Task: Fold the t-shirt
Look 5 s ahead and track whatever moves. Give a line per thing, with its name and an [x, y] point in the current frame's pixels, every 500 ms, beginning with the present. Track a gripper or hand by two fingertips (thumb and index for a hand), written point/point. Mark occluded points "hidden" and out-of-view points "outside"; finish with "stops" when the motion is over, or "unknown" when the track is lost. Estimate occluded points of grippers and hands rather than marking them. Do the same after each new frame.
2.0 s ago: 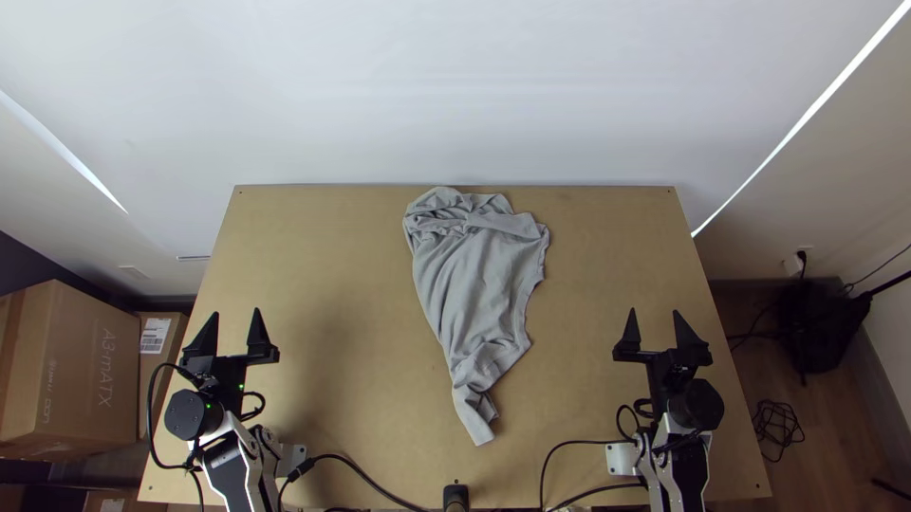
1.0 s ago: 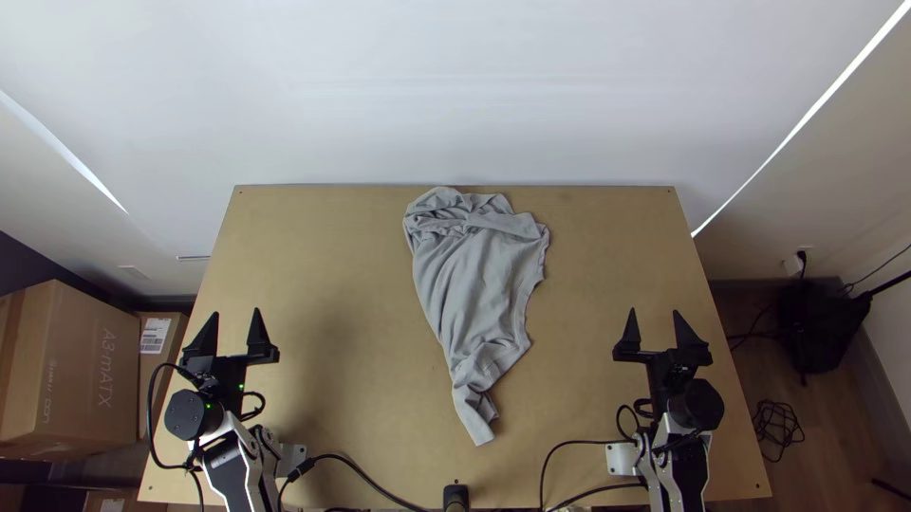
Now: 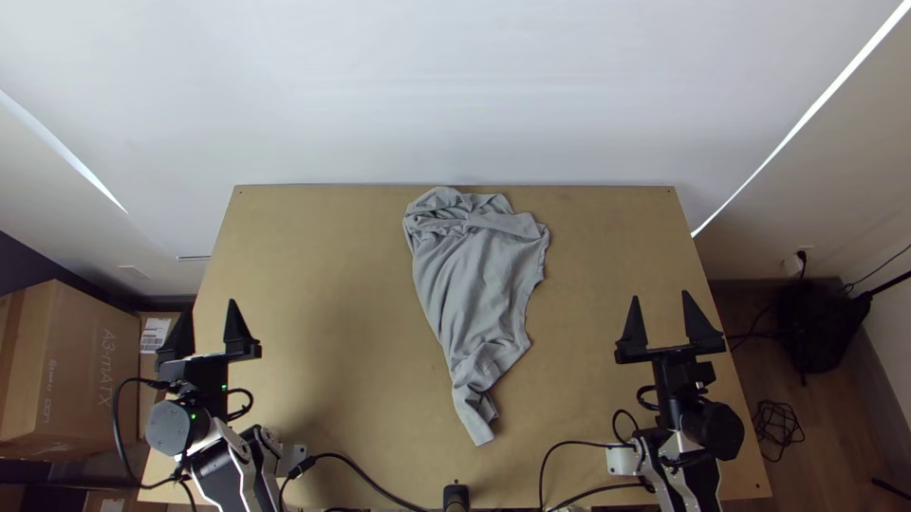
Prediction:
robot's left gripper: [194, 305]/[242, 299] [132, 255]/[191, 251] [91, 181]/[150, 178] [176, 153]/[221, 147] [238, 177]/[276, 166] [250, 180]/[288, 170] [253, 183]/[291, 172] [301, 180]/[341, 182] [381, 177]/[415, 188] [414, 189]/[445, 201] [420, 193]/[450, 205]
robot's right gripper: [632, 294]/[686, 287] [644, 230]/[706, 216] [601, 180]/[656, 169] [571, 188]/[614, 190] [552, 202]/[583, 216] [535, 220]/[563, 236] [532, 230]/[560, 246] [526, 233]/[552, 249] [536, 231]/[564, 248] [541, 244]/[571, 259] [532, 254]/[562, 267]

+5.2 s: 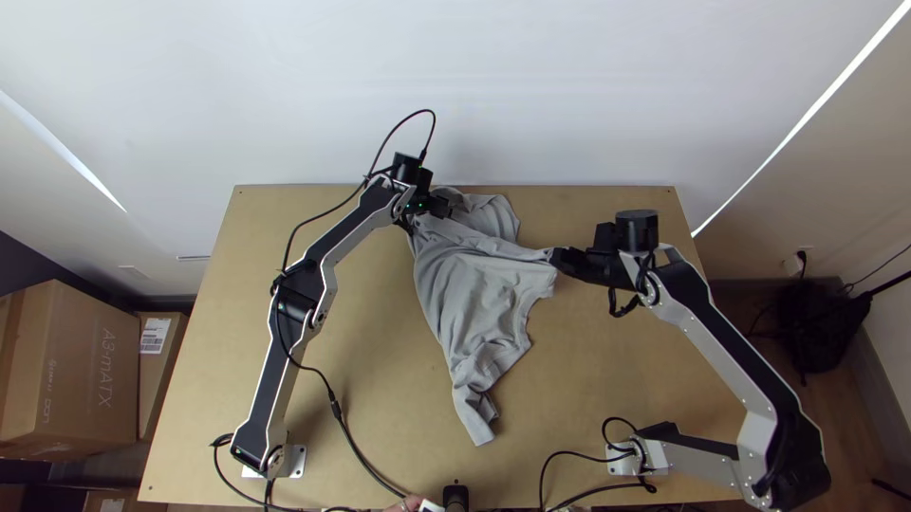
grey t-shirt: [475, 292] [479, 291] [483, 290] [484, 290] [483, 290] [486, 282] [489, 265] [473, 228] [461, 236] [467, 235] [477, 270]
human hand: [416, 509]/[420, 498] [414, 510]/[419, 498] [412, 510]/[419, 499] [422, 502]/[428, 489] [428, 502]/[437, 490] outside outside outside outside outside outside
robot's left gripper: [423, 194]/[452, 206] [403, 180]/[434, 187] [390, 154]/[423, 157] [401, 164]/[432, 168] [418, 192]/[445, 203] [423, 189]/[449, 200] [345, 131]/[380, 133] [245, 84]/[245, 84] [227, 217]/[275, 217] [186, 167]/[194, 167] outside
robot's right gripper: [533, 252]/[563, 264] [554, 240]/[582, 252] [560, 237]/[588, 251] [560, 237]/[587, 251] [557, 241]/[584, 255] [561, 240]/[588, 256] [588, 216]/[614, 237] [656, 140]/[682, 154] [635, 192]/[659, 199] [696, 154]/[723, 155] outside

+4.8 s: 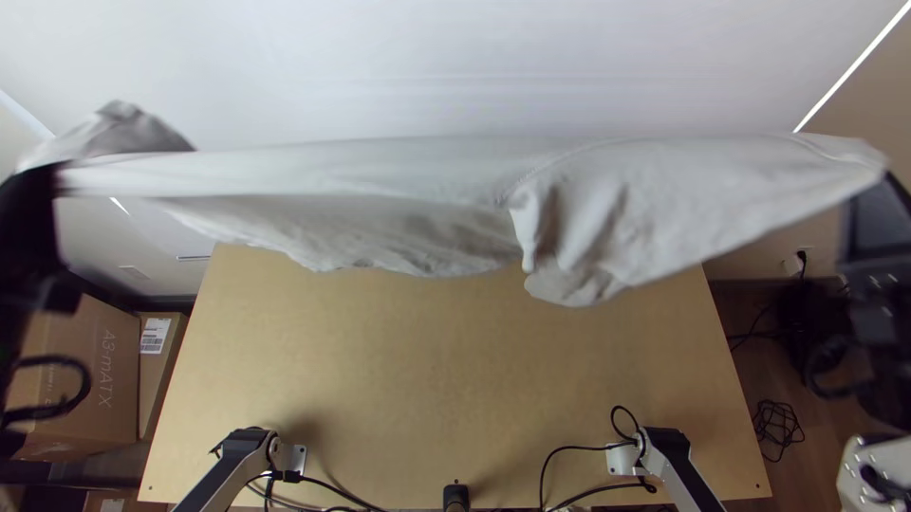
grey t-shirt: [477, 201] [477, 374] [465, 391] [463, 360] [463, 326] [462, 305] stops
robot's left gripper: [43, 146]/[43, 146] outside [240, 283]/[278, 288] [310, 252]/[310, 252] [333, 217]/[333, 217] [330, 196]/[361, 194] [303, 168]/[336, 163] [269, 173]/[307, 163] [254, 214]/[293, 206] [253, 227]/[292, 219] [254, 242]/[292, 233]
robot's right gripper: [866, 136]/[885, 120] outside [635, 241]/[659, 249] [586, 230]/[611, 243] [559, 203]/[585, 213] [552, 181]/[578, 192] [611, 172]/[635, 195] [640, 227]/[666, 255] [610, 319]/[637, 341] [585, 349]/[612, 365] [574, 348]/[601, 362]

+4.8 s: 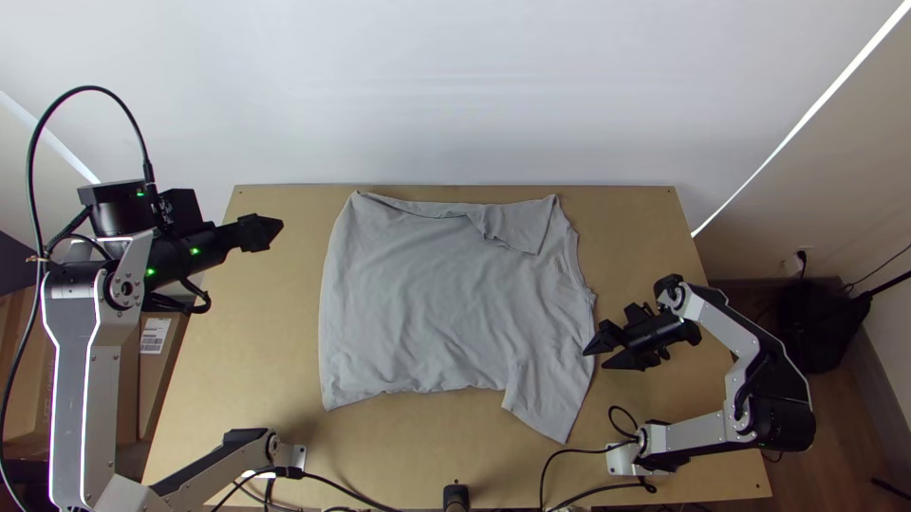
grey t-shirt: [461, 304] [461, 304] [461, 304] [461, 304] [462, 304] [464, 304] [466, 303] [477, 284] [474, 228] [470, 172] [467, 215]
robot's left gripper: [250, 234]/[289, 224] [264, 285]/[303, 282] [278, 365]/[311, 387] [309, 389]/[334, 417] [321, 394]/[345, 423] [320, 394]/[343, 424] [328, 394]/[350, 424] [325, 325]/[358, 341] [276, 243]/[319, 247] [196, 126]/[253, 127] [70, 43]/[150, 38]
robot's right gripper: [578, 351]/[605, 367] [575, 348]/[602, 360] [578, 348]/[606, 359] [579, 347]/[607, 359] [579, 351]/[607, 362] [579, 349]/[608, 361] [586, 345]/[614, 357] [606, 303]/[632, 317] [631, 218]/[659, 230] [657, 103]/[695, 114] outside/[838, 5]

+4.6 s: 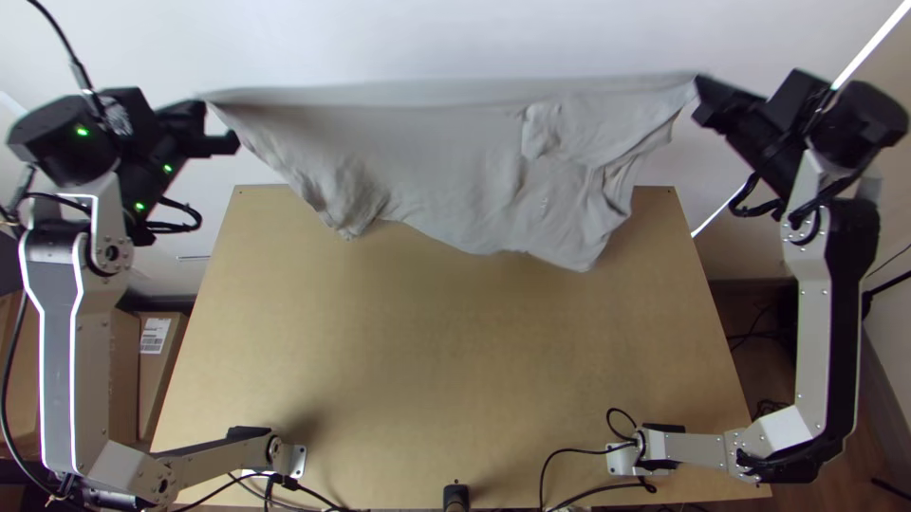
grey t-shirt: [470, 161] [467, 229] [464, 297] [463, 364] [463, 385] [462, 369] [458, 336] [457, 314] [457, 311] [457, 314] [457, 320]
robot's left gripper: [172, 99]/[235, 99] [40, 47]/[123, 40] outside [173, 245]/[232, 245] [272, 282]/[311, 282] [290, 263]/[324, 260] [302, 232]/[333, 230] [305, 216]/[335, 213] [309, 223]/[339, 217] [305, 235]/[335, 228] [302, 249]/[332, 242]
robot's right gripper: [678, 68]/[720, 78] outside/[881, 9] outside [685, 213]/[721, 220] [592, 257]/[623, 265] [566, 238]/[595, 249] [557, 215]/[585, 226] [554, 196]/[580, 208] [556, 193]/[583, 207] [562, 196]/[590, 210] [566, 223]/[596, 237]

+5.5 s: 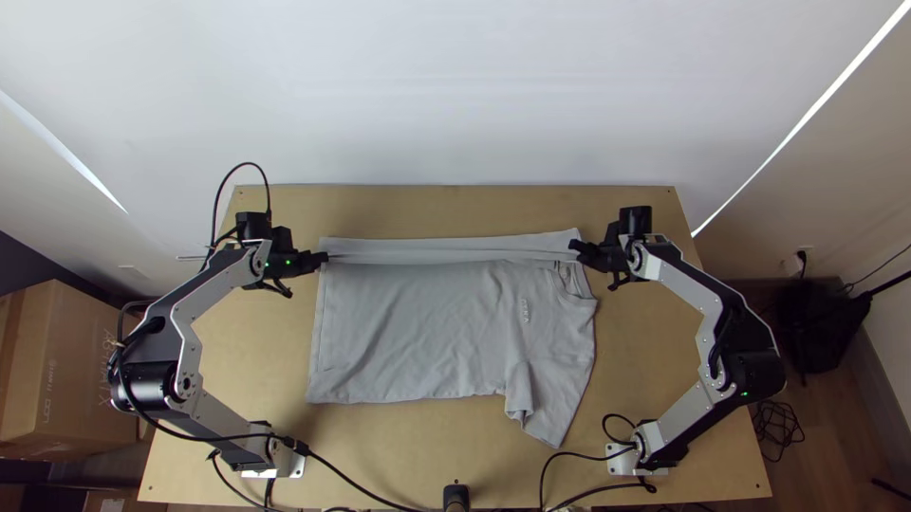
grey t-shirt: [457, 323] [457, 323] [457, 323] [457, 323] [457, 323] [457, 323] [457, 323] [461, 319] [465, 316] [463, 302] [460, 286]
robot's left gripper: [304, 268]/[334, 261] [288, 259]/[320, 252] [256, 250]/[294, 244] [253, 260]/[292, 253] [276, 315]/[315, 319] [278, 389]/[307, 412] [300, 391]/[325, 413] [306, 377]/[330, 398] [301, 362]/[327, 381] [312, 311]/[312, 311] [302, 265]/[329, 276]
robot's right gripper: [564, 248]/[593, 262] [596, 249]/[624, 267] [598, 323]/[625, 347] [577, 362]/[606, 380] [563, 362]/[592, 374] [565, 357]/[594, 368] [567, 356]/[597, 367] [577, 350]/[606, 365] [589, 340]/[618, 358] [583, 319]/[612, 334] [575, 277]/[602, 292]

